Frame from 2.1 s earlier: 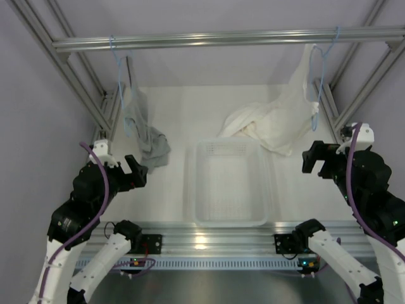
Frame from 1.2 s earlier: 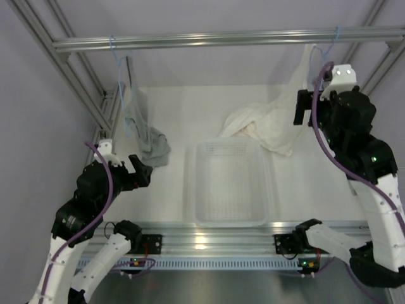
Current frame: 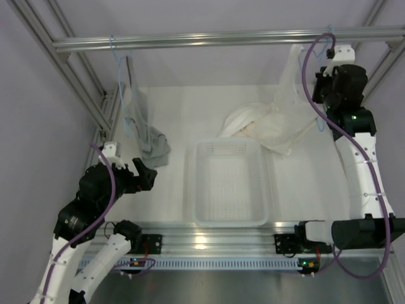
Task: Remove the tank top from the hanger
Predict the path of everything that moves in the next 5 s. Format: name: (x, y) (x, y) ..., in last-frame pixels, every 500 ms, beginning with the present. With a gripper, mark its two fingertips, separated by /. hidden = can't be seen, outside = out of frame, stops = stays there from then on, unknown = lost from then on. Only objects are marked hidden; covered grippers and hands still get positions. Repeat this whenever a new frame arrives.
white tank top: (277, 119) (286, 116) (291, 119) (302, 130) (306, 150) (300, 159) (296, 161) (296, 162) (298, 162) (296, 160) (293, 159)
light blue wire hanger: (316, 79) (330, 75) (334, 83) (351, 90) (349, 120) (335, 135) (329, 139) (330, 141) (331, 141) (327, 138) (325, 134)
robot's left gripper: (133, 173)/(156, 171) (133, 174)/(156, 172) (133, 174)/(155, 172) (135, 174)/(157, 173) (178, 156)/(194, 159) (260, 122)/(276, 130) (284, 102)/(299, 113) (295, 102)/(307, 112) (303, 105)/(304, 106) (298, 101)/(298, 101) (289, 69)/(289, 69)
robot's right gripper: (317, 85)/(317, 85) (329, 79)/(329, 79) (335, 87)/(336, 87) (354, 96)/(354, 96) (346, 128)/(346, 128) (329, 146)/(329, 145) (325, 147)/(326, 147) (326, 150)/(326, 150) (327, 150)/(327, 150) (325, 150)/(325, 150) (319, 157)/(319, 156)

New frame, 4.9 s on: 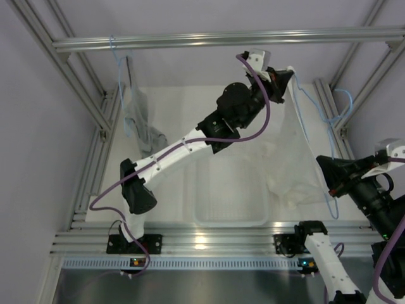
white tank top: (292, 158) (294, 160) (295, 164) (298, 168) (298, 171) (300, 173) (301, 175) stops
light blue wire hanger: (323, 135) (338, 130) (359, 121) (351, 116) (358, 99) (369, 76) (372, 66) (381, 67) (353, 60) (356, 70) (361, 91)
robot's left gripper: (290, 72)/(290, 72) (298, 76)/(298, 76) (315, 95)/(315, 95) (329, 117)/(329, 117) (329, 137)/(329, 137) (328, 173)/(328, 173) (324, 174)/(324, 174) (326, 165)/(326, 165) (303, 176)/(303, 176) (290, 149)/(309, 156) (276, 119)/(297, 126)
robot's right gripper: (319, 156)/(319, 155) (330, 167)/(331, 167) (341, 154)/(342, 154) (339, 138)/(339, 138) (347, 126)/(347, 126) (360, 104)/(361, 104) (359, 90)/(359, 90) (378, 83)/(378, 83) (340, 81)/(341, 81) (359, 94)/(360, 94) (369, 115)/(369, 115)

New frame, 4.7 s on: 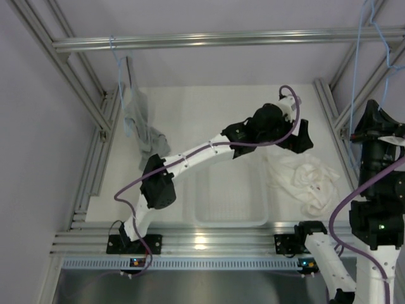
white tank top: (302, 177) (302, 177) (302, 177) (302, 177) (302, 177) (302, 177) (302, 177) (302, 177) (302, 177) (305, 171) (300, 142)
light blue wire hanger: (372, 80) (351, 101) (337, 92) (331, 74) (330, 74) (331, 75) (327, 75) (328, 75) (326, 75) (328, 75) (333, 72)
robot's left gripper: (291, 136)/(311, 145) (259, 114)/(282, 121) (238, 127)/(259, 136) (229, 137)/(250, 147) (237, 138)/(257, 149) (251, 139)/(270, 150) (284, 158)/(298, 175) (295, 162)/(304, 183) (299, 175)/(302, 182) (308, 169)/(309, 170) (312, 107)/(313, 108)
robot's right gripper: (372, 99)/(373, 99) (354, 124)/(354, 124) (334, 98)/(334, 98) (332, 76)/(333, 76) (328, 88)/(328, 88) (329, 88)/(350, 89) (355, 107)/(396, 114) (349, 146)/(393, 146) (343, 158)/(387, 154) (347, 168)/(393, 162) (353, 174)/(400, 168)

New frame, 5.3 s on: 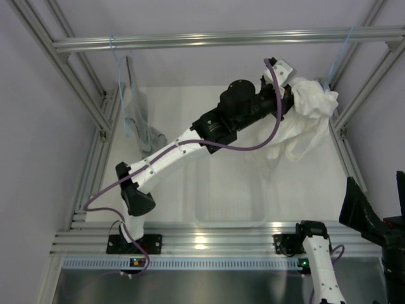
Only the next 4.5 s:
white tank top: (295, 120) (267, 147) (250, 139) (238, 143) (236, 163) (228, 176) (226, 181) stops
light blue wire hanger: (336, 68) (332, 73) (340, 73) (335, 78) (339, 77) (345, 76) (331, 75) (337, 76) (330, 75) (333, 76)
robot's left gripper: (299, 92)/(301, 94) (277, 121)/(278, 123) (242, 111)/(244, 113) (233, 115)/(236, 117) (233, 137)/(235, 138) (222, 152)/(224, 152) (213, 167)/(235, 169) (167, 128)/(191, 122) (116, 153)/(141, 144) (115, 165)/(140, 159)
robot's right gripper: (354, 177)/(402, 171) (356, 181)/(403, 175) (353, 179)/(398, 172) (348, 176)/(391, 167) (345, 174)/(387, 165) (340, 172)/(380, 163) (322, 155)/(355, 149) (305, 133)/(335, 131) (314, 151)/(346, 152) (318, 154)/(350, 156)

